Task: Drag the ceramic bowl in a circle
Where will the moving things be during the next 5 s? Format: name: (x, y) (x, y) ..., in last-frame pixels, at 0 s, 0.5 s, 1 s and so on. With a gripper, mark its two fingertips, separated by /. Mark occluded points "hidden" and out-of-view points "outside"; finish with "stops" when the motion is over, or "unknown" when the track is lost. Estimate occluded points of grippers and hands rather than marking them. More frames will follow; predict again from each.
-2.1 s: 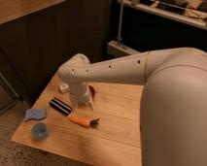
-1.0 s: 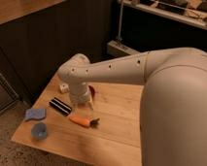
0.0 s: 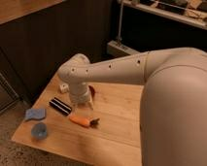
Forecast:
robot's right gripper: (72, 110)/(92, 107) (72, 110)/(92, 107) (72, 102)/(92, 100) (81, 86)/(99, 86) (85, 82)/(101, 83) (86, 87)/(102, 88) (85, 90)/(101, 91) (89, 94)/(97, 94) (91, 96)/(93, 96) (90, 92)/(92, 92) (93, 89)/(94, 89)

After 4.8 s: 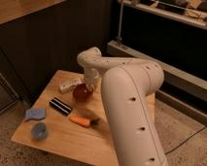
red ceramic bowl: (82, 92) (85, 90) (98, 88) (110, 94) (112, 101) (106, 107) (95, 110) (90, 103) (88, 96) (94, 90) (106, 93)
robot's right gripper: (92, 89)/(93, 89) (96, 88)/(98, 88) (111, 86)/(112, 86) (119, 93)/(121, 93) (121, 102)/(123, 102) (114, 105)/(115, 104) (103, 106)/(104, 106) (94, 100)/(96, 100) (95, 91)/(96, 91) (104, 85)/(105, 85) (120, 87)/(121, 87)

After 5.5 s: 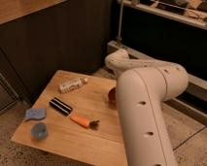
red ceramic bowl: (118, 96) (108, 104) (94, 107) (84, 105) hidden hidden hidden (118, 99) (104, 105) (96, 102) (87, 100)
robot's right gripper: (127, 98)/(129, 98) (116, 105)/(117, 105) (99, 103)/(101, 102) (91, 96)/(92, 96) (93, 89)/(94, 88) (102, 83)/(103, 83) (125, 90)/(126, 90) (126, 100)/(127, 100) (111, 103)/(112, 102) (96, 104)/(97, 104) (91, 97)/(92, 97)

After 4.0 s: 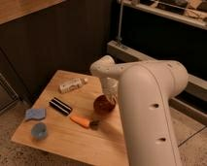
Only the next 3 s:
red ceramic bowl: (104, 105) (96, 102) (87, 100) (88, 93) hidden hidden (121, 97)
robot's right gripper: (111, 103)/(112, 102) (96, 104)/(97, 104) (91, 97)/(92, 97) (96, 87)/(97, 86) (100, 77)/(101, 77) (116, 85)/(117, 85) (130, 99)/(131, 99)

